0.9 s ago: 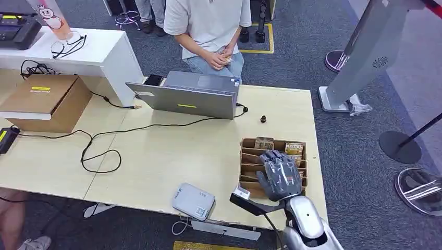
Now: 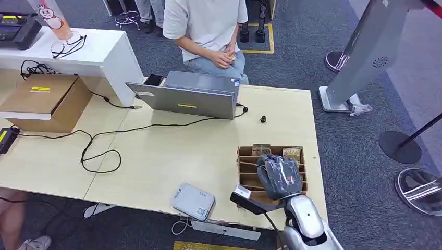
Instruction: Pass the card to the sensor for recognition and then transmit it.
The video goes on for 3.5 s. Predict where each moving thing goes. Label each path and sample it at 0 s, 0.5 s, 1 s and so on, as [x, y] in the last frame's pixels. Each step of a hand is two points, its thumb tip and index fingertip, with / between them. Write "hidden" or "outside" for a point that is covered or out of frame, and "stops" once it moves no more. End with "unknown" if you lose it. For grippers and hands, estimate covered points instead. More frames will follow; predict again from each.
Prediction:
thin card: [253, 164] [253, 162] [253, 156] [253, 151] [253, 146] [247, 137] [238, 131] [235, 126]
gray robot hand: [260, 169]/[261, 162] [258, 165]/[260, 161] [257, 159]/[259, 155] [256, 154]/[258, 149] [256, 148]/[257, 144] [247, 140]/[249, 135] [238, 134]/[240, 130] [235, 129]/[236, 124]
human hand on the left: [230, 56]/[233, 61] [233, 53]/[237, 59] [231, 47]/[235, 56] [230, 40]/[233, 52] [228, 33]/[231, 48] [224, 59]/[224, 86] [234, 106]/[224, 128] [233, 121]/[231, 130]

